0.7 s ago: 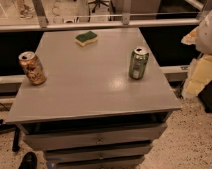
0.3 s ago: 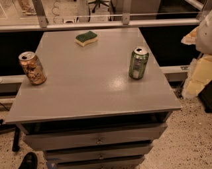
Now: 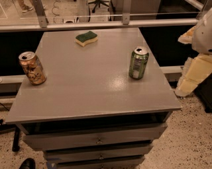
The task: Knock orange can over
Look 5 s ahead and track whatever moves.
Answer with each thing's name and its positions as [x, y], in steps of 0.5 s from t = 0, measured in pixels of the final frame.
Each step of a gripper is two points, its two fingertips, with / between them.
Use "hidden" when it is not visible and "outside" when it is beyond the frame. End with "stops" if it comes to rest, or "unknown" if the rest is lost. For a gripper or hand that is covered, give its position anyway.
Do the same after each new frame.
orange can: [33, 68] [33, 68] [33, 68] [33, 68] [33, 68] [33, 68] [33, 68] [33, 68] [32, 69] [34, 67] [42, 63]
robot gripper: [179, 94]/[179, 40] [143, 93]/[153, 44] [106, 89]/[125, 45] [81, 85]/[105, 45] [72, 86]/[96, 46] [56, 86]/[82, 49] [38, 83]/[66, 50] [23, 83]/[51, 51] [16, 80]/[37, 55] [19, 75]/[31, 59] [30, 70]/[39, 55]

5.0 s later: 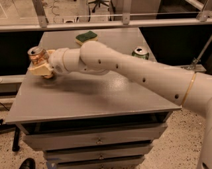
orange can: [42, 63] [50, 57] [59, 52] [68, 52] [75, 65] [81, 74] stops
robot gripper: [30, 70]/[39, 55] [42, 66]/[49, 52] [55, 63]/[59, 49] [66, 65]/[68, 51] [76, 77]/[76, 62] [84, 86]/[82, 70] [85, 87]/[83, 70] [87, 88]/[83, 67] [91, 92]/[83, 58] [93, 86]/[92, 45] [100, 75]/[101, 30]

